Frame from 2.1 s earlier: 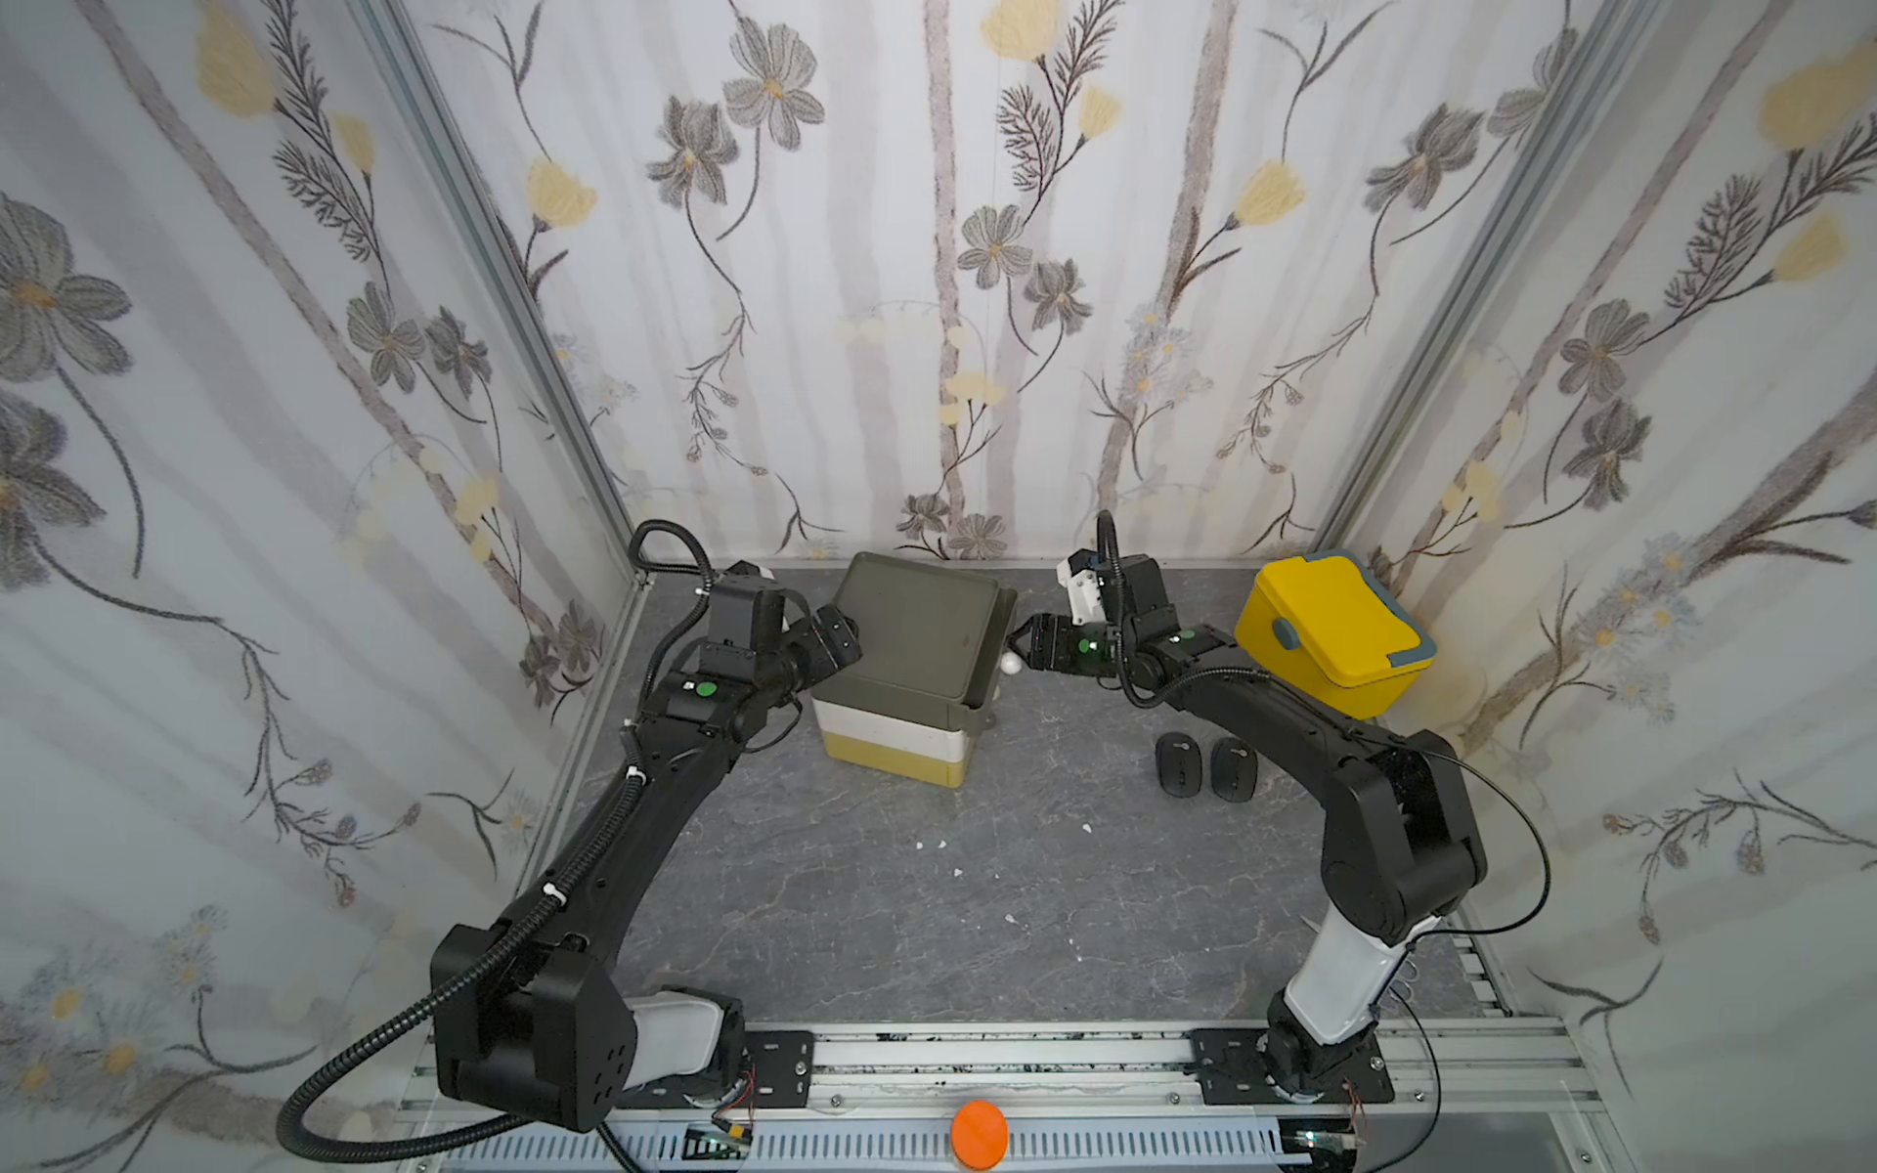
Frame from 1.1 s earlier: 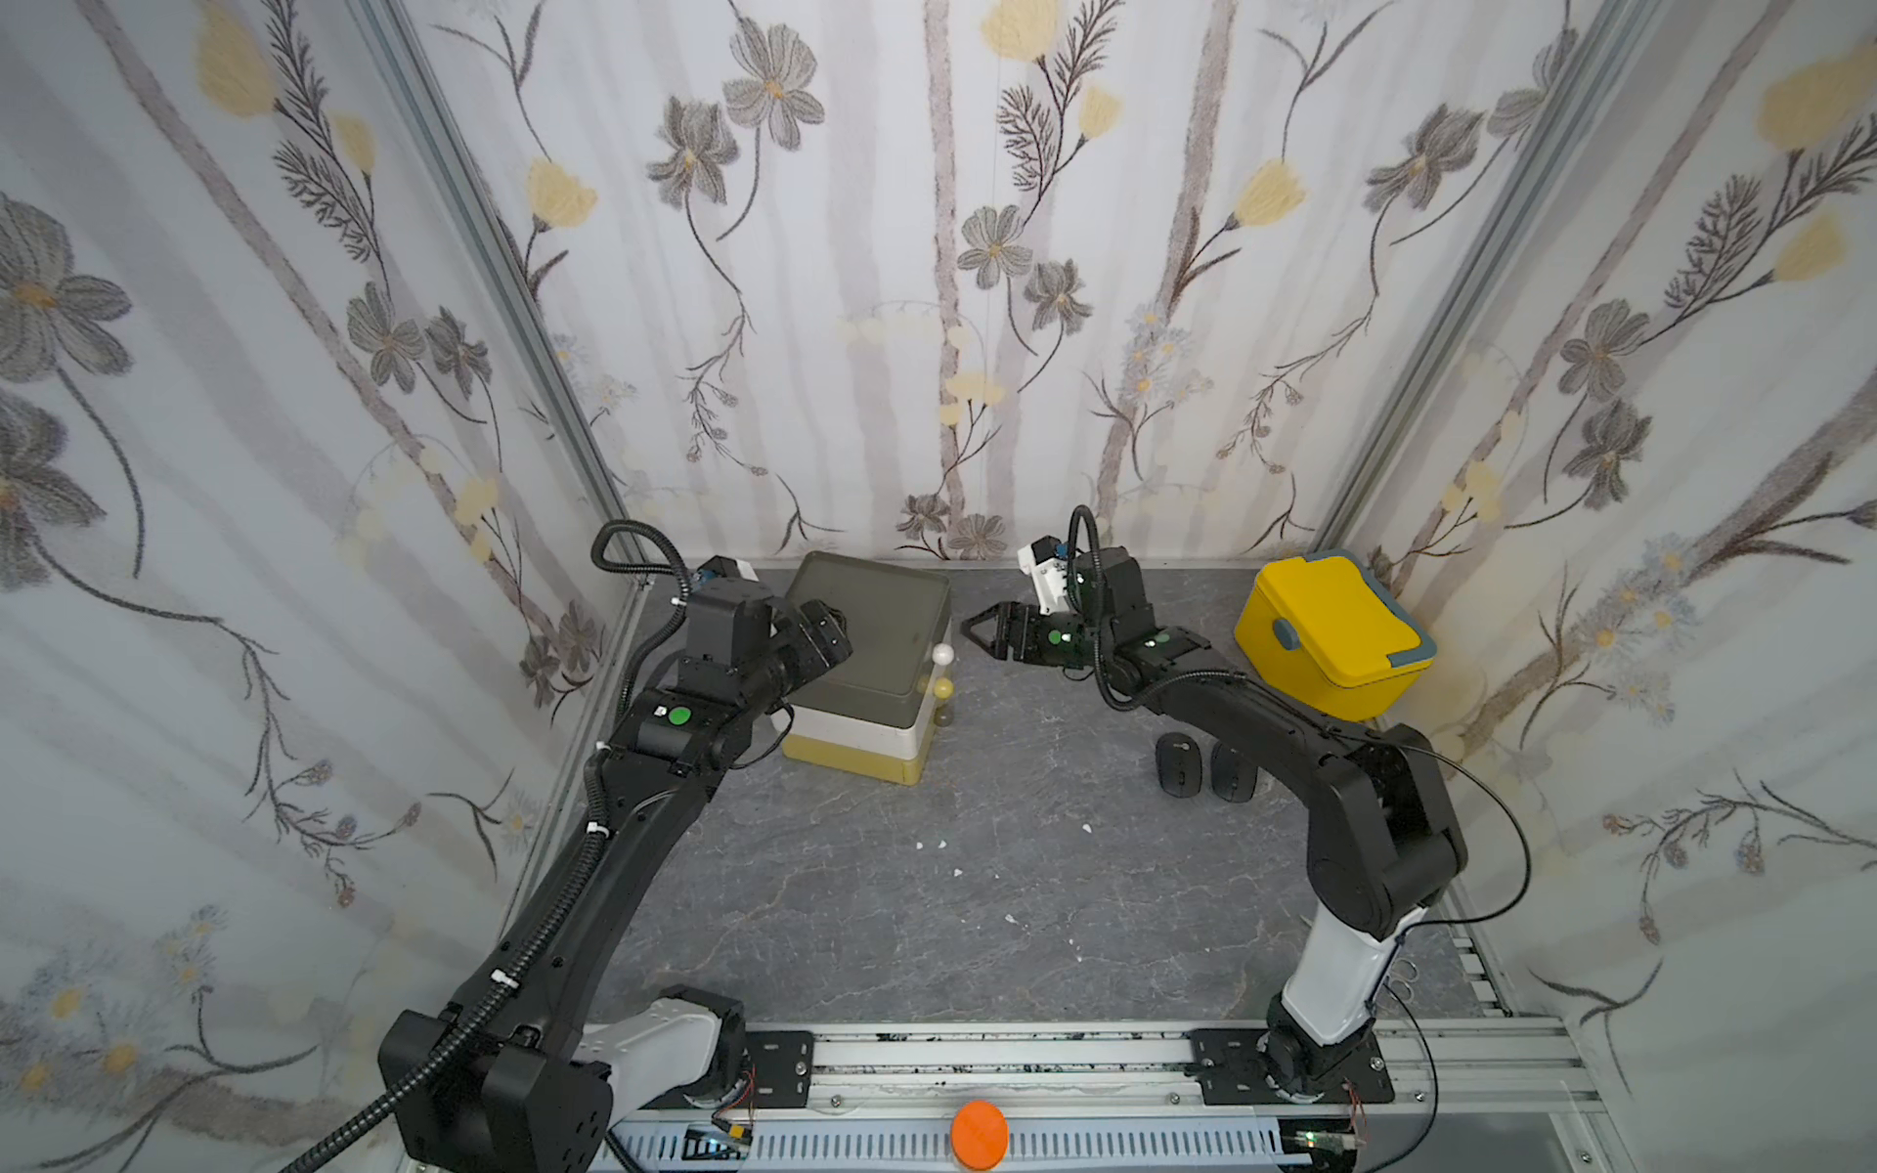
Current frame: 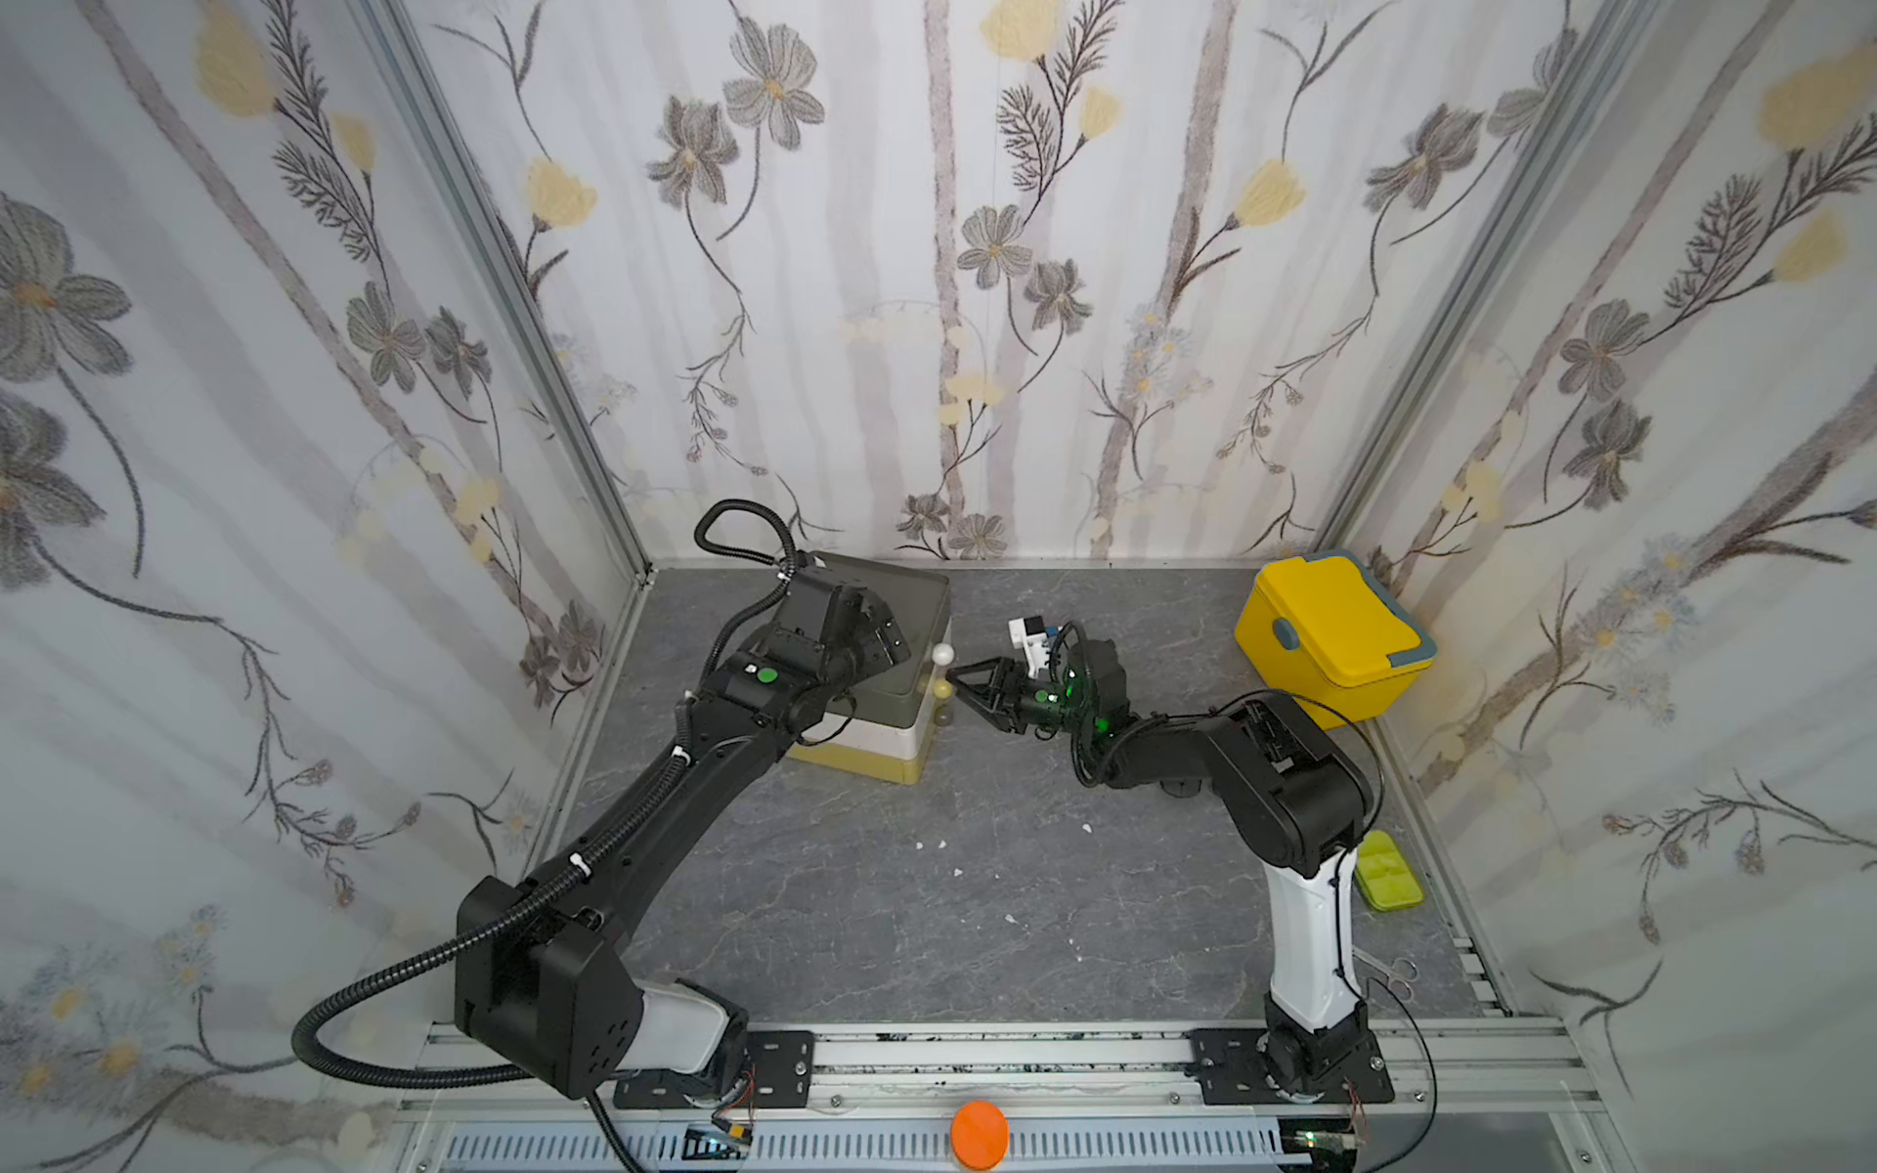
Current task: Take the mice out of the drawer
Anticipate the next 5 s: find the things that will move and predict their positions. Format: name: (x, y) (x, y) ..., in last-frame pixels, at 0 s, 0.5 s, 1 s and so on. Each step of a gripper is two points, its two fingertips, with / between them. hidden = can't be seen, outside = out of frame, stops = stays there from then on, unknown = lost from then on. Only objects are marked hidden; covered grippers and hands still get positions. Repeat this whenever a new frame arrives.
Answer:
white drawer with yellow knob: (871, 680) (869, 680) (870, 680) (873, 680) (877, 680) (915, 687) (948, 691) (969, 695) stops
left gripper: (883, 601)/(900, 648) (877, 596)/(895, 644) (873, 593)/(891, 642) (871, 594)/(888, 641) (868, 595)/(886, 639) (864, 595)/(884, 639) (862, 595)/(883, 639) (862, 595)/(883, 639) (854, 609)/(873, 652) (843, 629)/(861, 671) (839, 649)/(856, 693)
right gripper: (947, 674)/(956, 698) (935, 676)/(943, 694) (929, 678)/(937, 693) (933, 681)/(941, 694) (938, 683)/(944, 695) (980, 690)/(986, 703) (1017, 697)/(1023, 710) (1039, 701)/(1047, 718) (1023, 677)/(1037, 706) (998, 658)/(1020, 693) (976, 674)/(1005, 707)

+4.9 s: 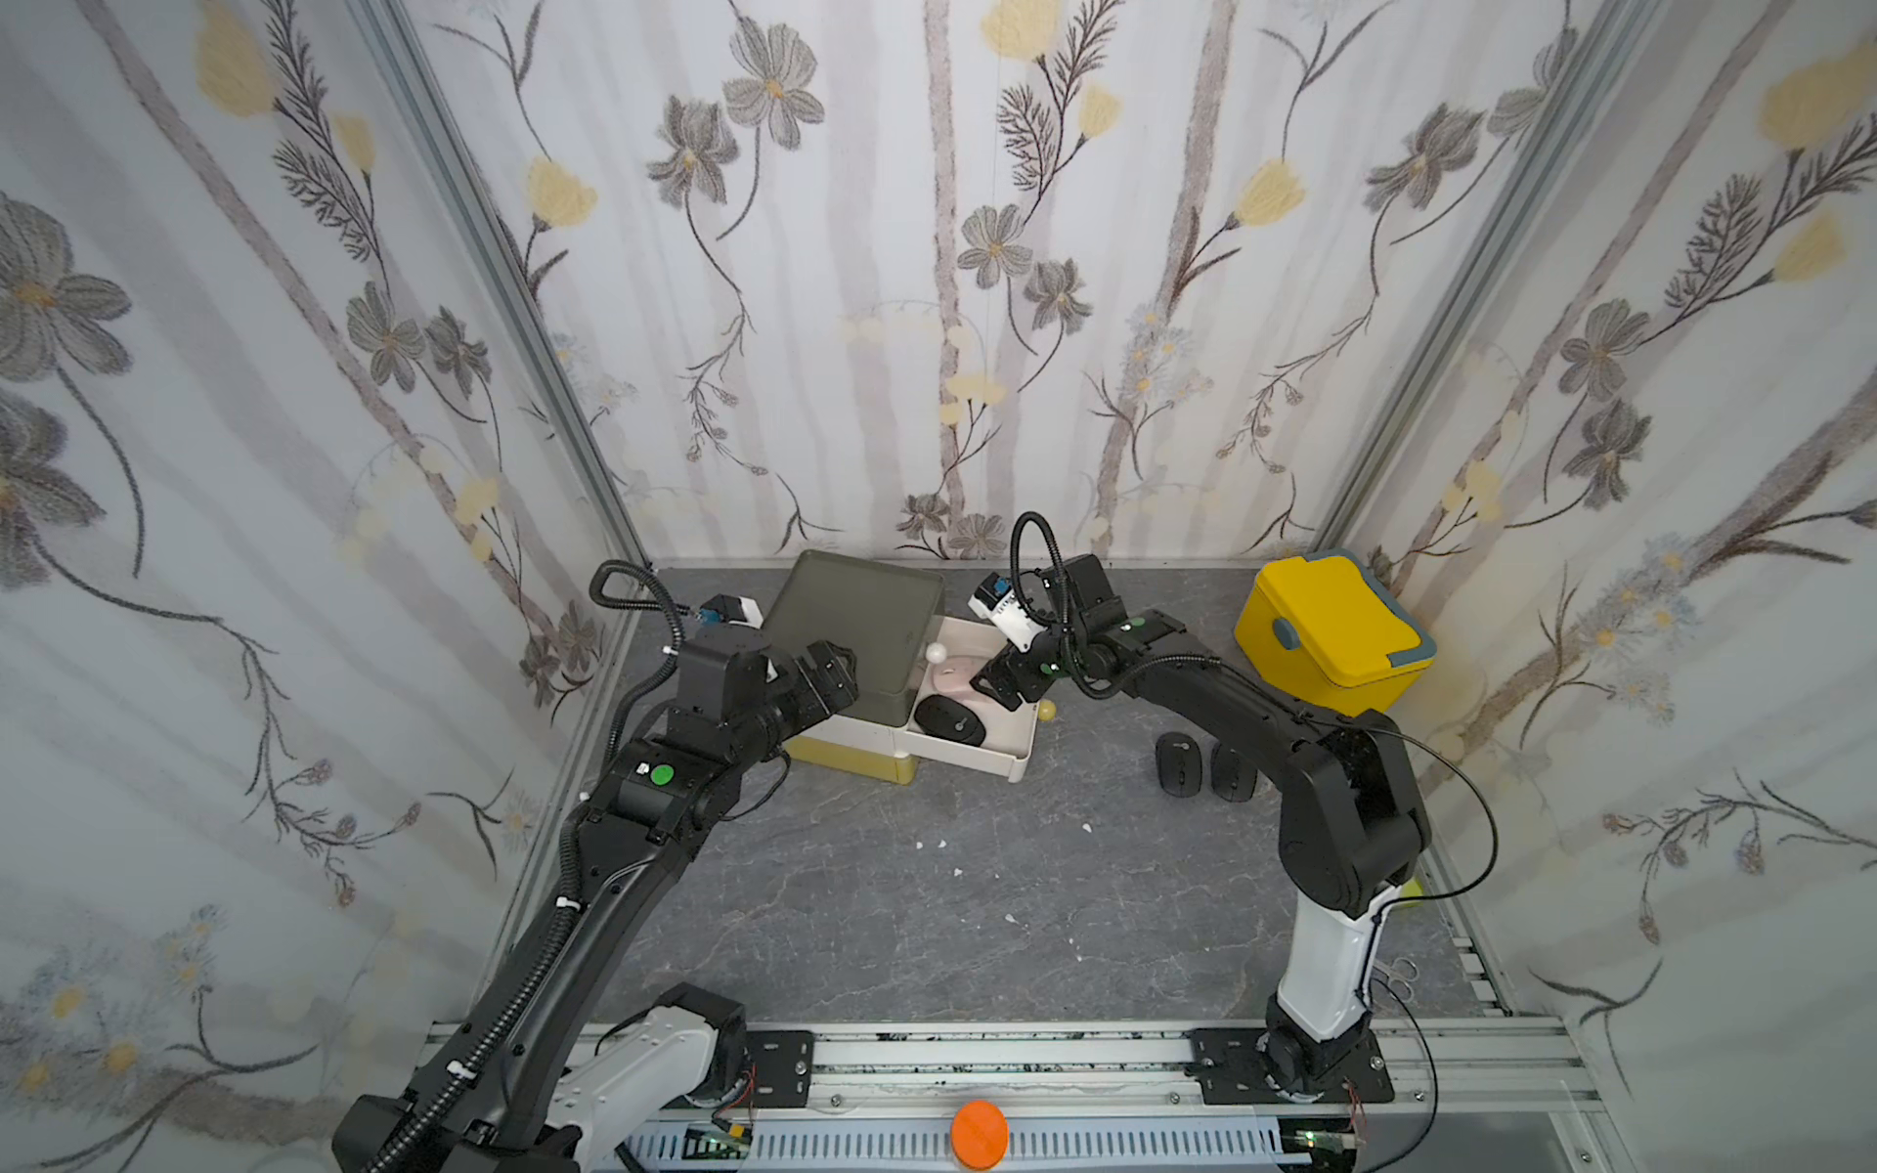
pink computer mouse: (974, 677) (974, 677) (971, 677) (968, 674) (981, 669) (999, 669) (1008, 658) (1056, 654) (1122, 709) (1129, 737) (1129, 751)
left gripper: (839, 648)/(856, 692) (839, 651)/(853, 695) (839, 651)/(853, 695) (839, 651)/(853, 695) (839, 648)/(853, 692) (839, 643)/(853, 687) (839, 637)/(856, 681) (874, 631)/(886, 678) (943, 639)/(946, 688) (958, 634)/(958, 684) (964, 631)/(964, 681)
right gripper: (977, 674)/(1006, 707) (974, 674)/(1000, 707) (971, 666)/(980, 707) (974, 663)/(982, 701) (987, 657)/(990, 694) (1002, 657)/(999, 692) (1009, 646)/(1006, 681) (1056, 648)/(1055, 678) (1125, 695)/(1116, 729) (1135, 723)/(1112, 752) (1137, 739)/(1109, 768)

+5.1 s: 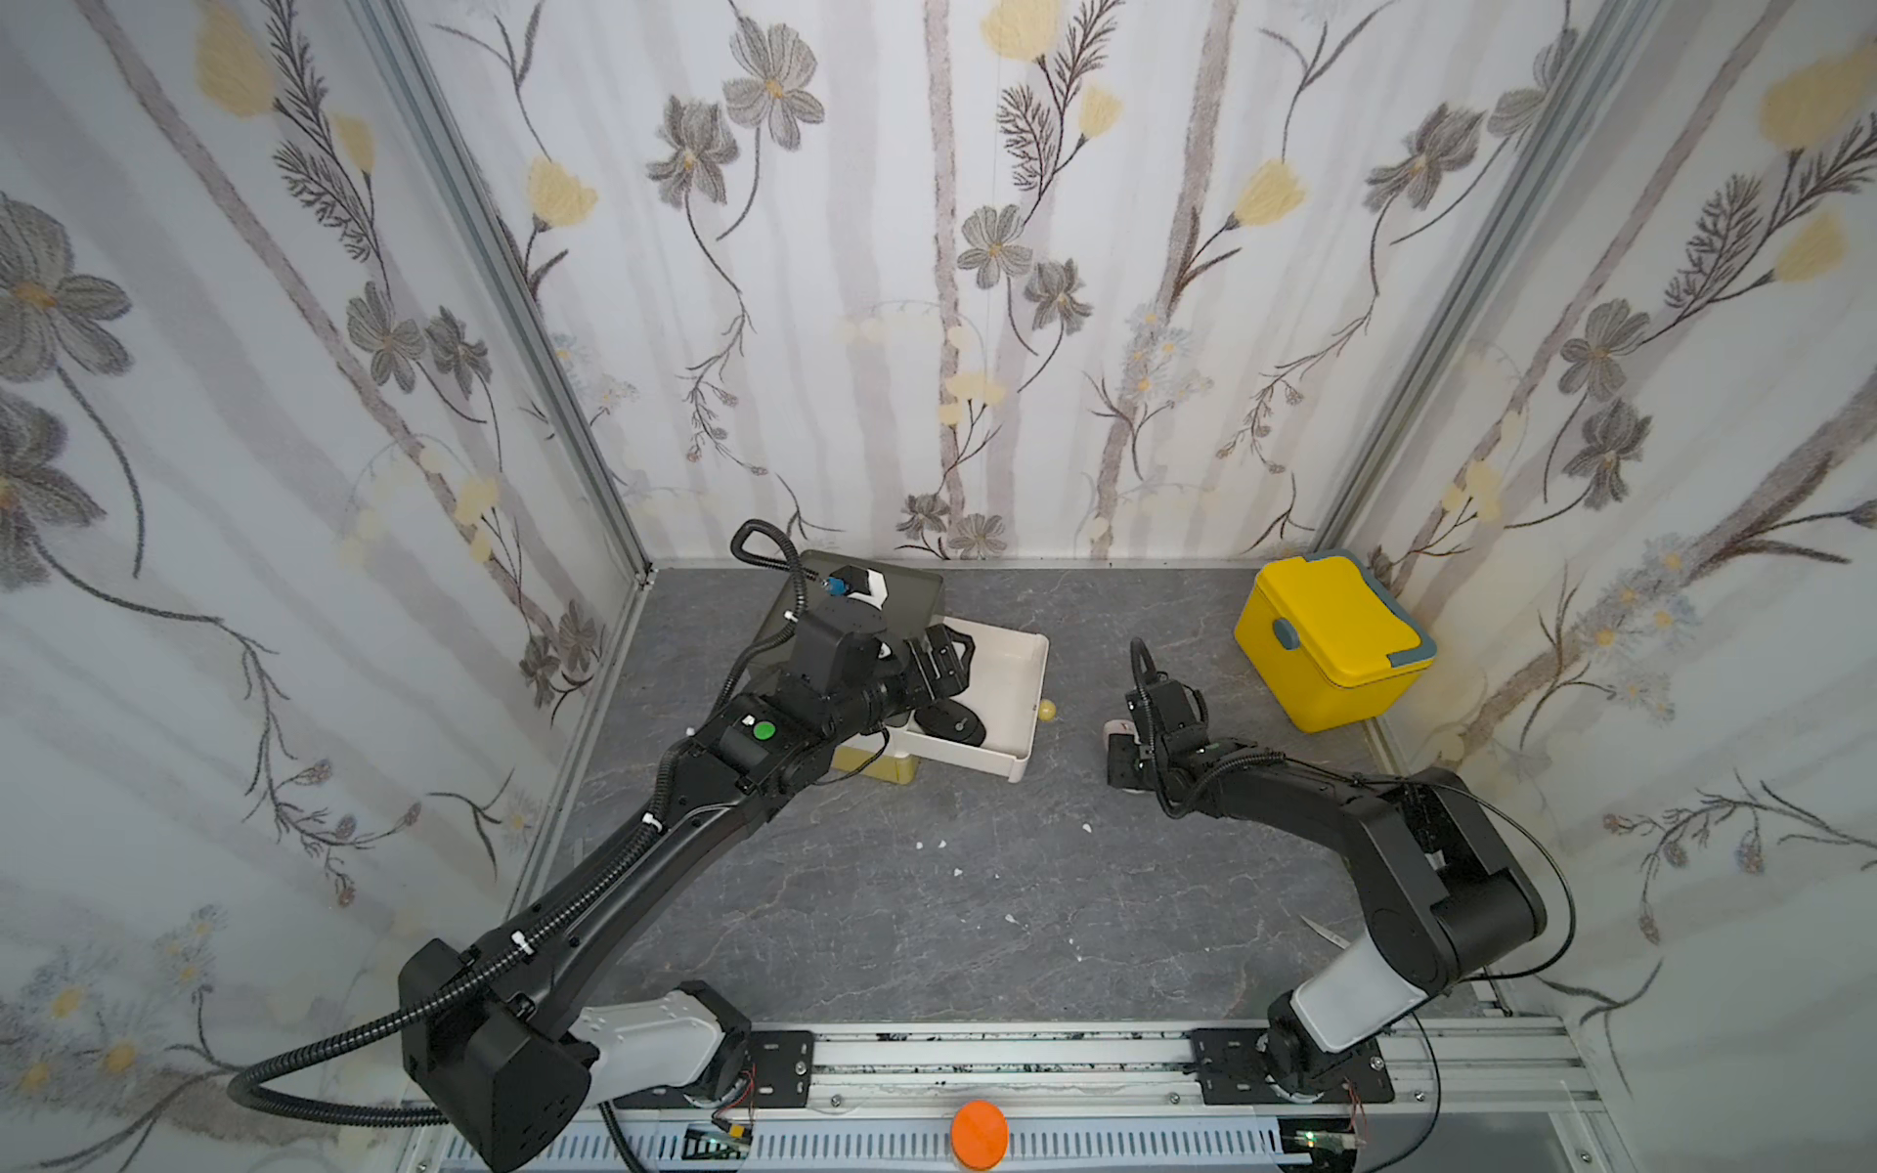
black computer mouse: (947, 718) (947, 718) (947, 718) (947, 718) (947, 718) (950, 716) (957, 710) (962, 708) (963, 709) (972, 701) (980, 689)
left gripper: (965, 630)/(965, 680) (961, 629)/(962, 679) (932, 622)/(938, 672) (885, 648)/(896, 698) stops
right gripper: (1138, 742)/(1109, 771) (1138, 737)/(1105, 767) (1101, 683)/(1090, 721) (988, 685)/(1021, 718) (968, 700)/(990, 736) (965, 701)/(972, 741) (970, 696)/(967, 734) (976, 692)/(971, 731) (975, 691)/(972, 732) (981, 684)/(978, 725) (988, 672)/(985, 713)

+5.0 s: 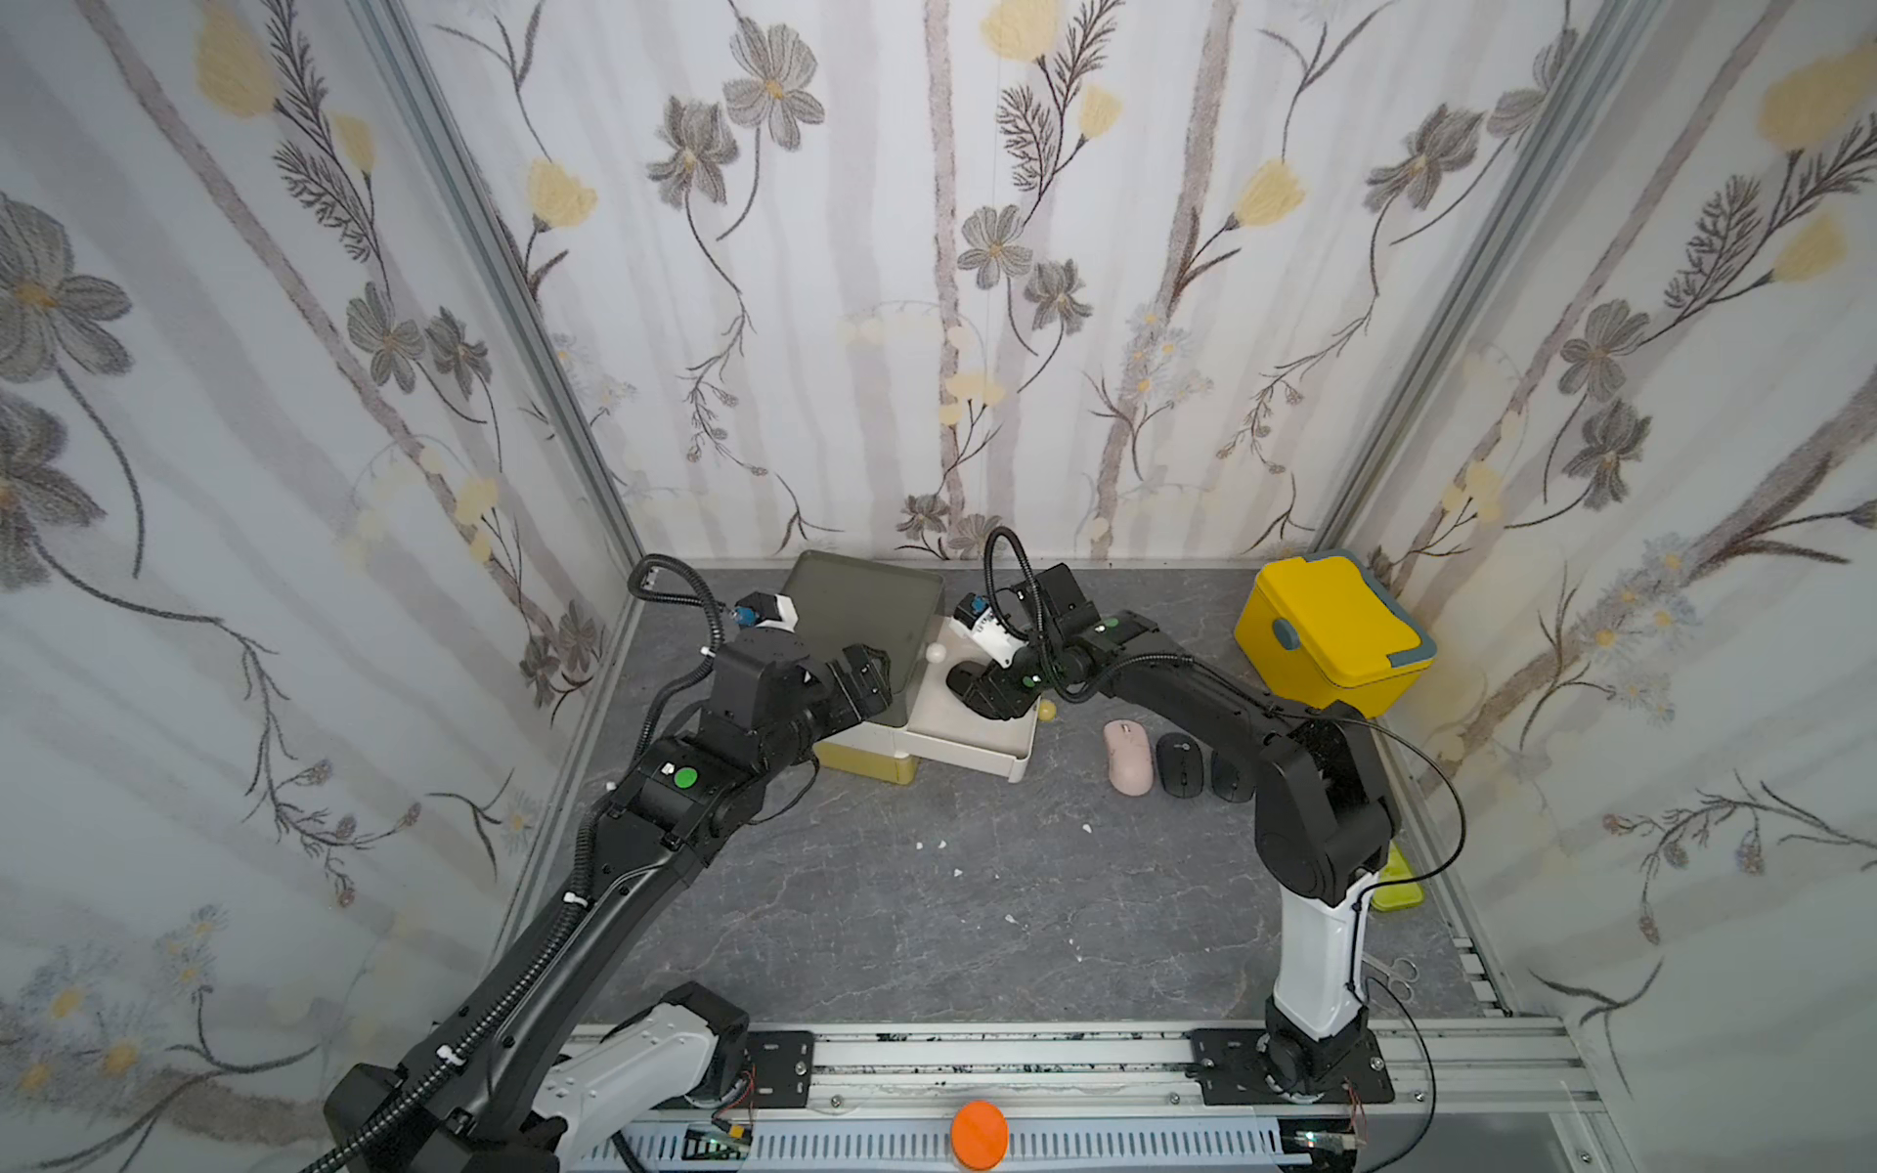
white drawer with yellow knob: (971, 695) (971, 695) (971, 695) (971, 695) (971, 695) (971, 695) (971, 695) (971, 695) (927, 690) (886, 683) (849, 676)
black computer mouse: (980, 689) (1021, 672) (1077, 704) (1088, 757) stops
left gripper: (874, 648)/(889, 698) (889, 642)/(900, 692) (924, 650)/(930, 700) (933, 648)/(938, 698) (927, 648)/(935, 698) (927, 645)/(935, 698) (927, 636)/(933, 689) (883, 628)/(895, 677) (877, 640)/(889, 687) (867, 641)/(881, 689) (853, 636)/(868, 685)
right gripper: (988, 672)/(985, 713) (1027, 654)/(1024, 695) (1084, 686)/(1068, 727) (1097, 739)/(1070, 777) (1094, 733)/(1067, 771) (1091, 748)/(1059, 780) (1085, 733)/(1056, 762) (1050, 704)/(1044, 739) (1001, 694)/(1002, 727) (954, 689)/(959, 720) (913, 687)/(920, 717)

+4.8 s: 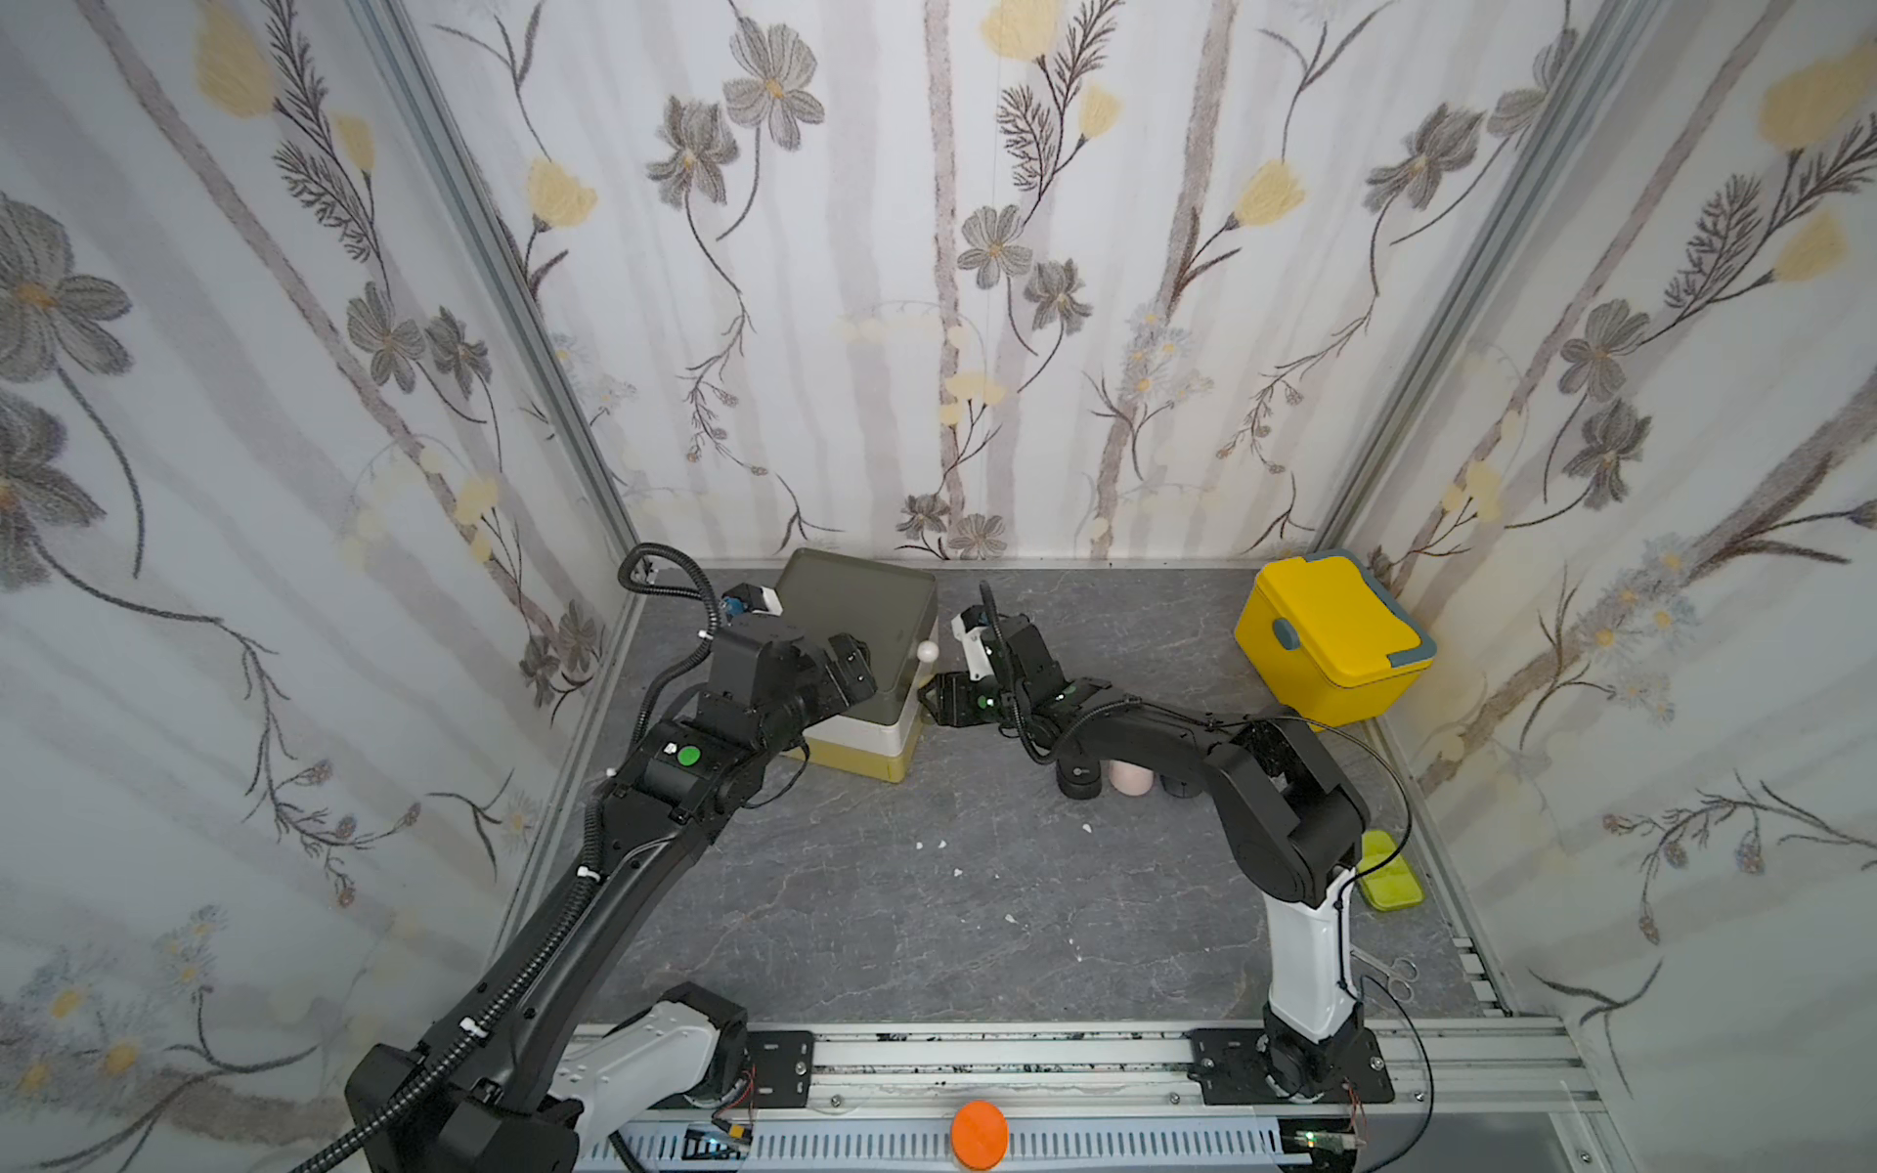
yellow drawer with olive knob: (862, 704) (833, 698) (833, 698) (833, 698) (833, 698) (837, 699) (859, 708) (891, 720) (908, 727) stops
left gripper: (859, 639)/(874, 689) (841, 631)/(856, 678) (837, 638)/(852, 682) (828, 642)/(846, 686) stops
right gripper: (924, 686)/(930, 716) (897, 692)/(907, 721) (919, 722)/(943, 746) (907, 711)/(932, 738) (897, 707)/(916, 731) (899, 708)/(911, 724) (920, 717)/(928, 731) (952, 728)/(961, 743) (974, 733)/(983, 749) (980, 723)/(991, 745) (973, 698)/(989, 729)

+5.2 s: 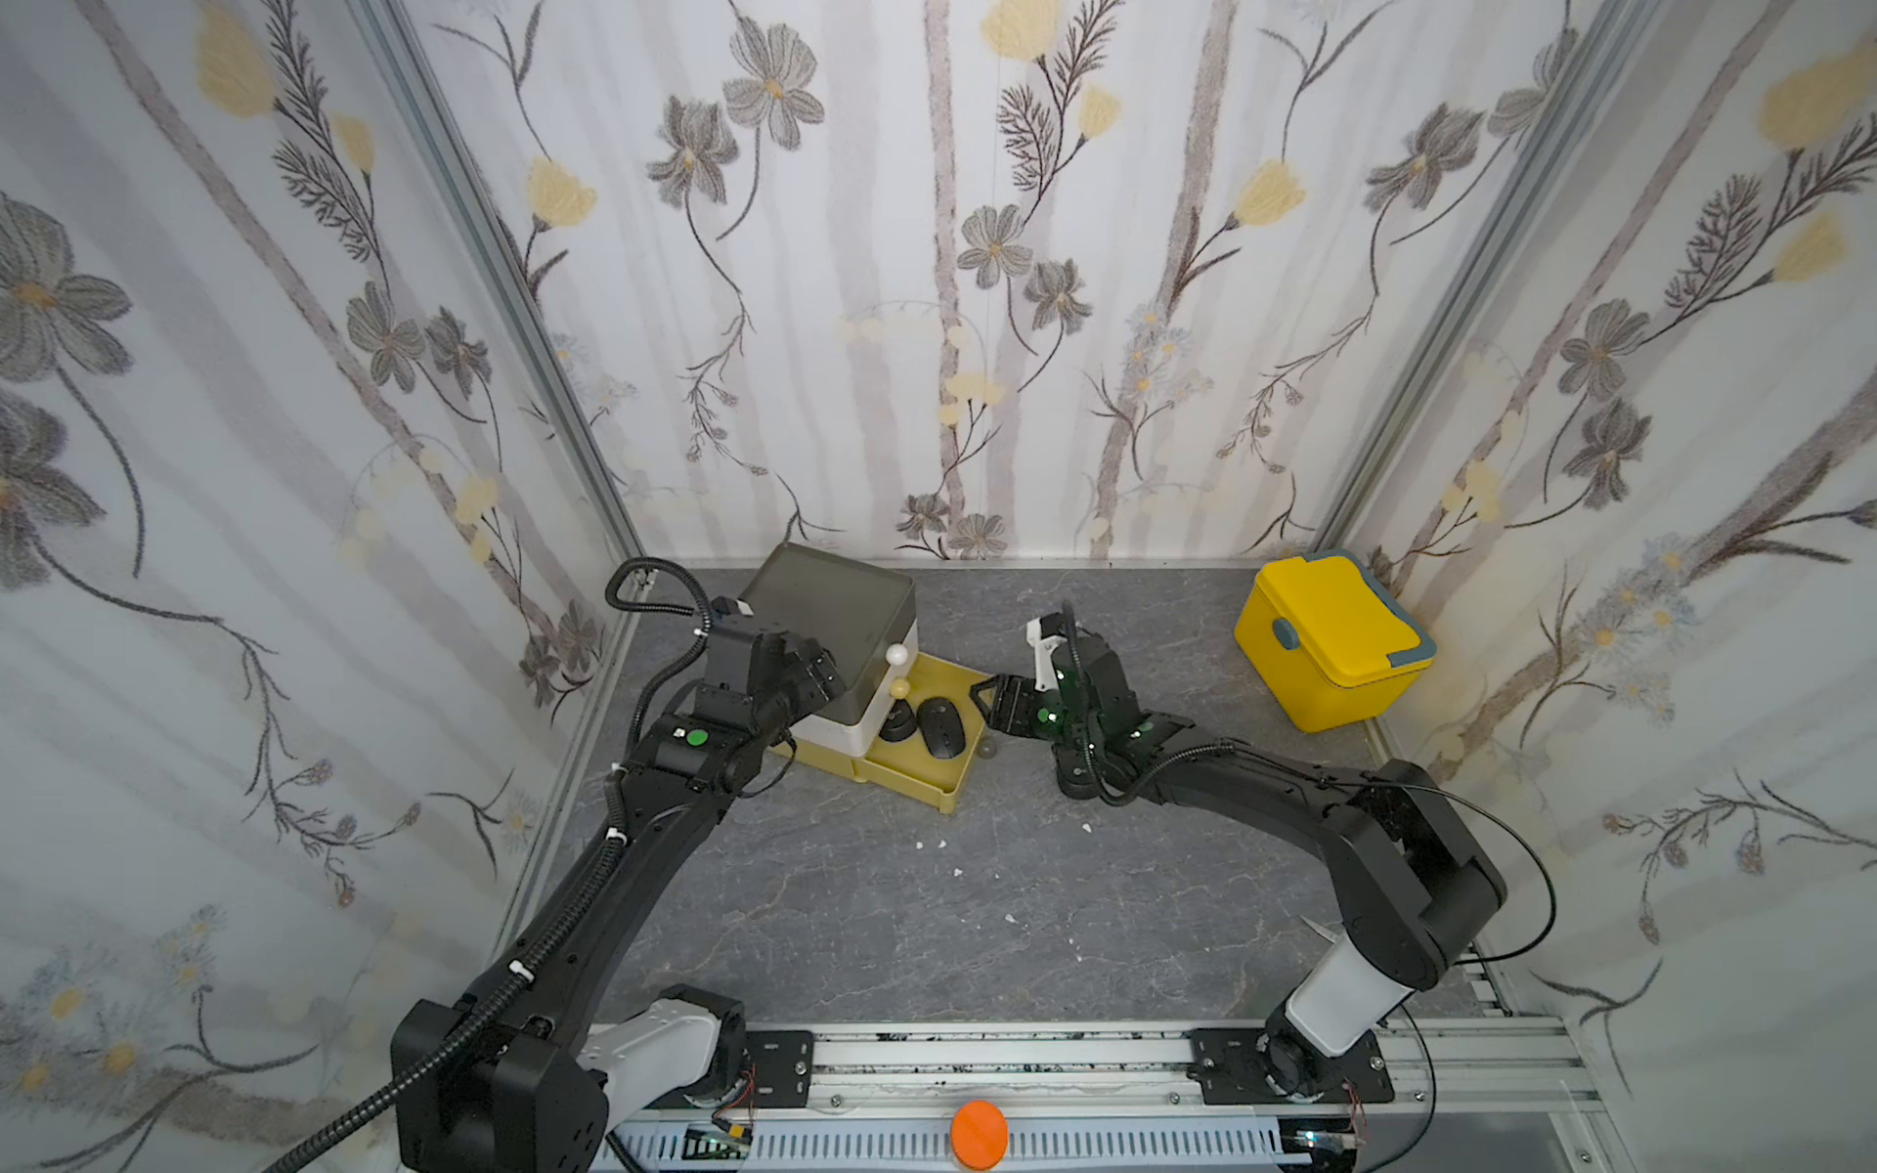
right gripper: (971, 689)/(988, 724) (921, 710)/(938, 751) (924, 713)/(947, 754) (921, 709)/(945, 753) (920, 708)/(948, 751) (915, 713)/(950, 751) (924, 708)/(960, 744) (918, 710)/(956, 745) (912, 714)/(954, 749) (927, 703)/(968, 742) (938, 686)/(977, 730)

